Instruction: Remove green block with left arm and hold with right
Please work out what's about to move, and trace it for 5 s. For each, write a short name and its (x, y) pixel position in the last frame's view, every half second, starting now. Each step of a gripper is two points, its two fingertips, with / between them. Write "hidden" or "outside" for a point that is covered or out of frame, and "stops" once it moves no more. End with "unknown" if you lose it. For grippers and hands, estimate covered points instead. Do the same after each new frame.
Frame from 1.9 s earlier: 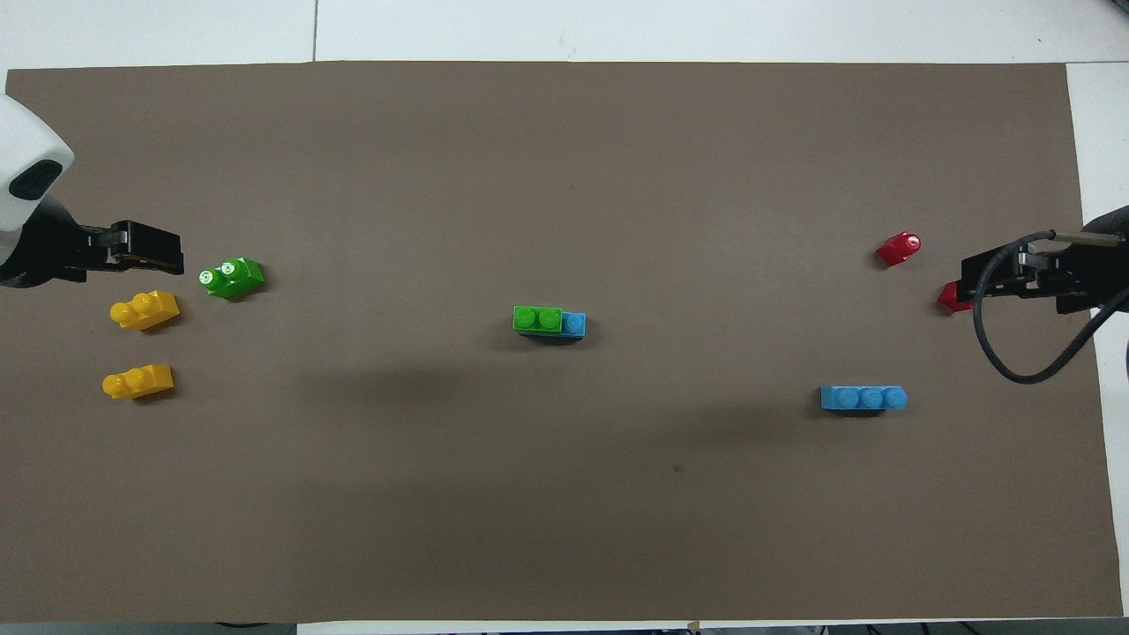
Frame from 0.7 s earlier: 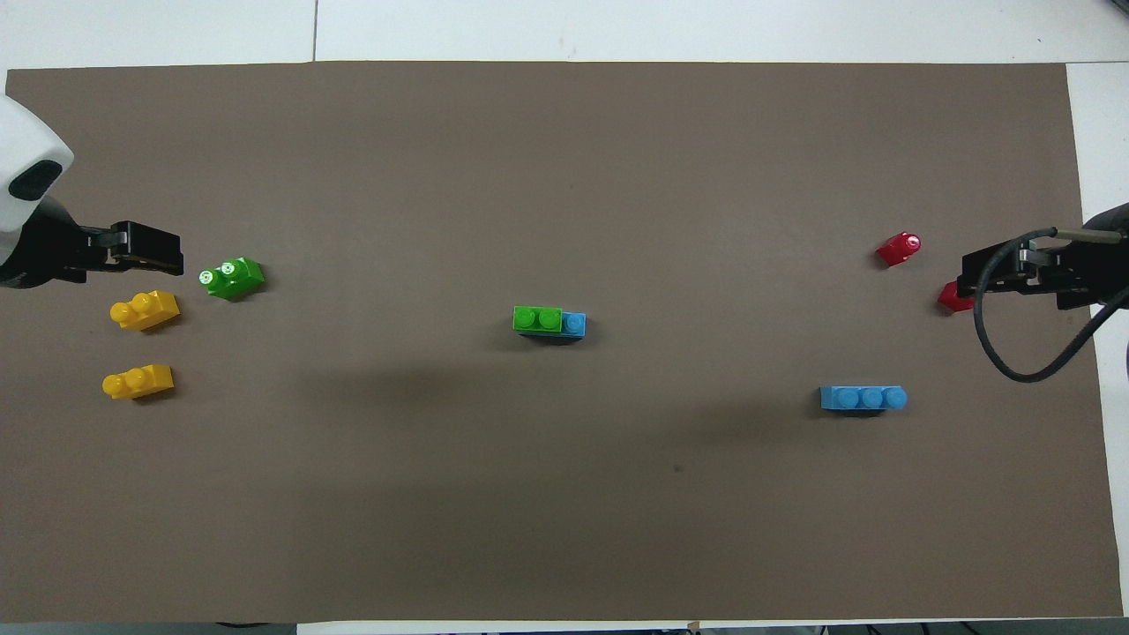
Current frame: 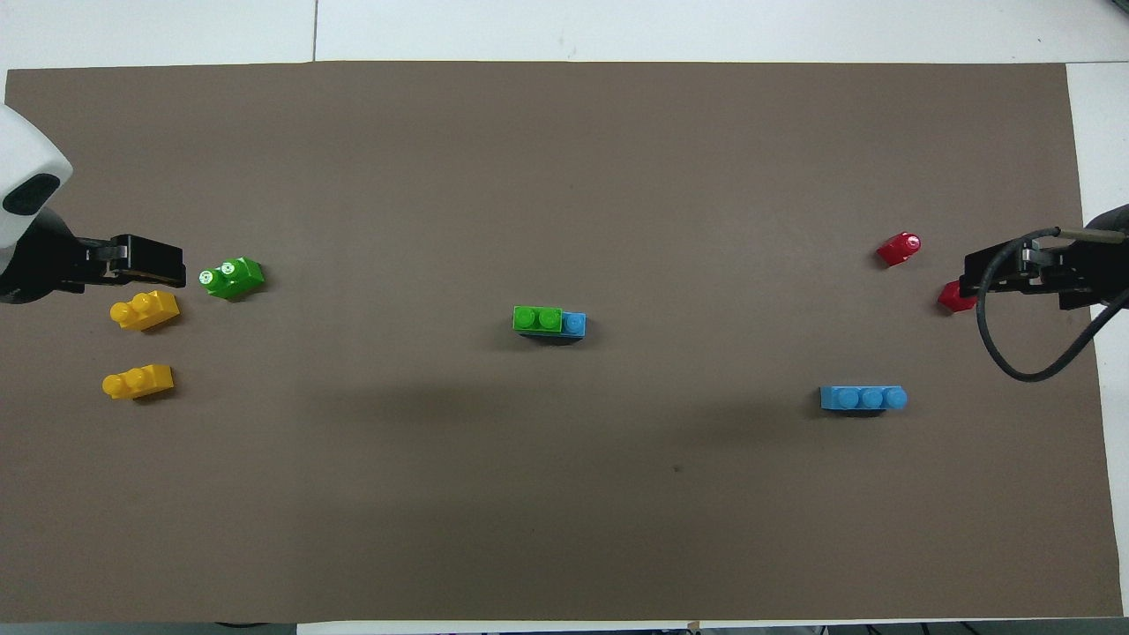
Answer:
robot's left gripper: (175, 275)/(78, 281) (193, 302)/(99, 318) (252, 289)/(176, 339) (348, 264)/(303, 337) (408, 248)/(388, 324) (462, 258)/(455, 331) (502, 281)/(502, 350) (528, 289)/(530, 355) stops
robot's right gripper: (1062, 297)/(968, 287) (1063, 286)/(969, 270) (1025, 307)/(944, 254) (934, 330)/(891, 249) (826, 322)/(807, 238) (730, 318)/(717, 241) (662, 316)/(655, 245) (620, 320)/(614, 252) (601, 323)/(596, 259) (582, 328)/(576, 265) (575, 332)/(569, 270)

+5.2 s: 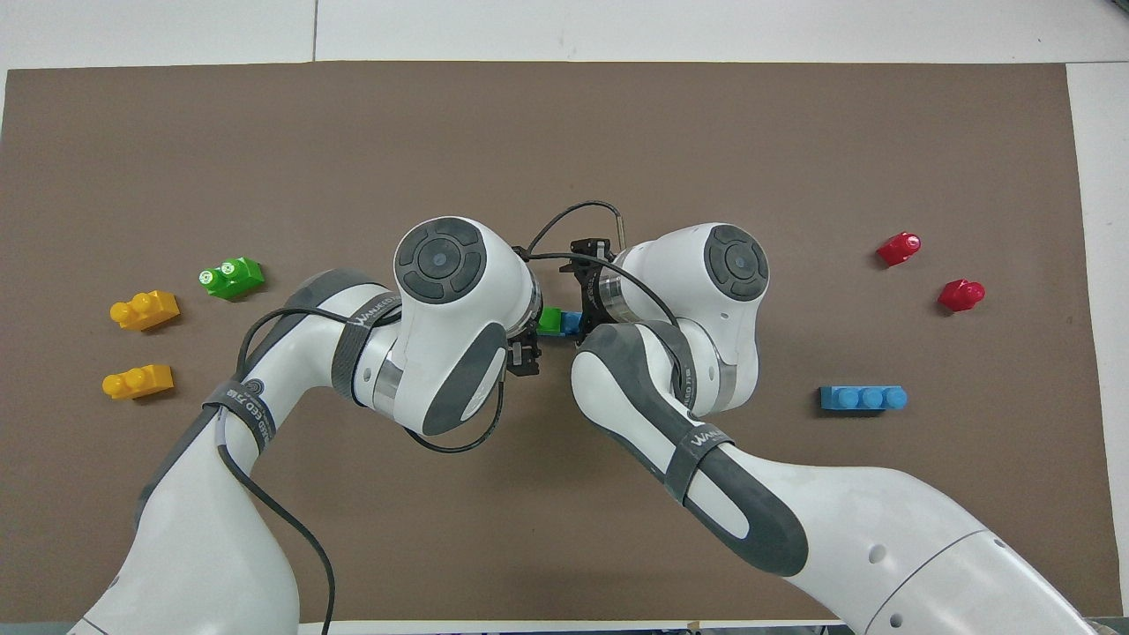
green block: (538, 319) (537, 310) (546, 302) (545, 300) (545, 301) (543, 299) (492, 266) (386, 293) (280, 353) (228, 369) (230, 375)
long blue block: (550, 325) (549, 312) (554, 314) (552, 314) (552, 314) (552, 314) (551, 311) (564, 296) (680, 246) (814, 232) (849, 247)
robot's left gripper: (526, 284)/(531, 349) (521, 289)/(527, 353) (522, 287)/(530, 351) (527, 277)/(538, 339) (534, 294)/(538, 317) (534, 291)/(538, 315) (487, 255)/(489, 280) (375, 281)/(365, 306) (294, 335)/(271, 351) (239, 362)/(215, 367) (251, 368)/(228, 371)
robot's right gripper: (570, 332)/(565, 271) (565, 325)/(563, 290) (566, 313)/(566, 295) (566, 312)/(566, 294) (565, 312)/(565, 294) (565, 312)/(565, 294) (565, 312)/(565, 294) (575, 296)/(575, 278) (680, 239)/(678, 219) (855, 230)/(853, 210) (856, 253)/(855, 234)

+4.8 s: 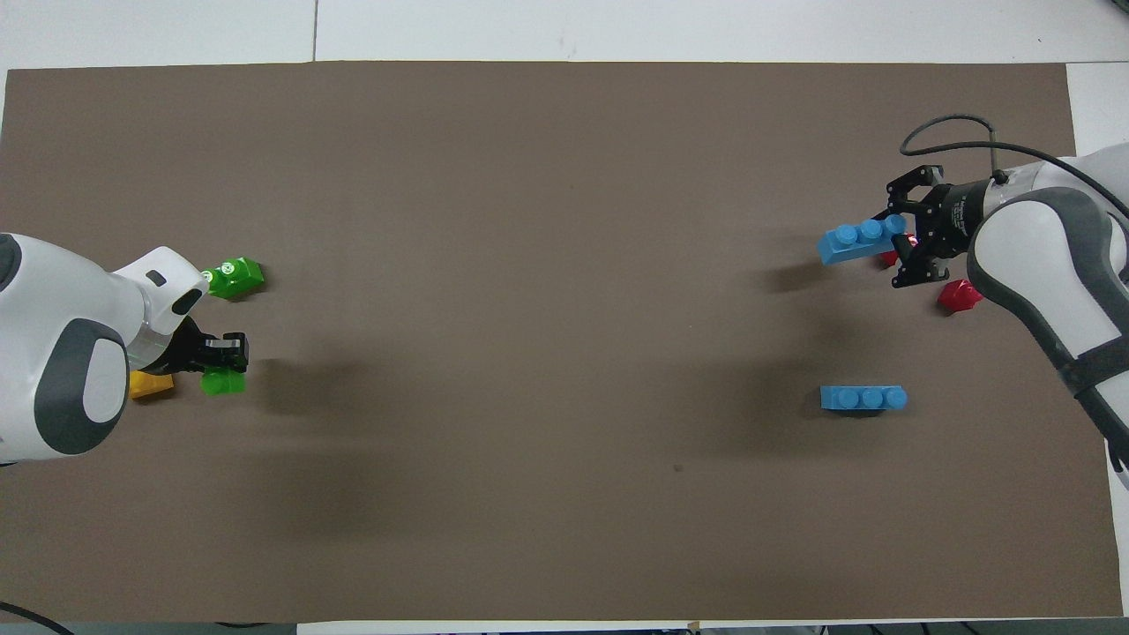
green block: (224, 372) (236, 377) (245, 381) stops
long blue block: (864, 238) (833, 257) (808, 273) (805, 280) stops
robot's left gripper: (238, 363)/(213, 365) (258, 375)/(234, 378) (271, 372)/(218, 378) (248, 339)/(180, 347) (225, 326)/(152, 334) (193, 313)/(112, 321) (165, 295)/(75, 303) (197, 280)/(108, 283) (223, 286)/(134, 285) (199, 296)/(107, 298) (196, 304)/(103, 312)
robot's right gripper: (870, 241)/(868, 222) (837, 263)/(837, 245) (817, 275)/(816, 257) (815, 281)/(815, 263) (815, 282)/(814, 264) (817, 293)/(816, 255) (825, 306)/(819, 243) (874, 262)/(862, 187) (941, 248)/(899, 179) (1024, 281)/(940, 250) (1056, 287)/(963, 275)

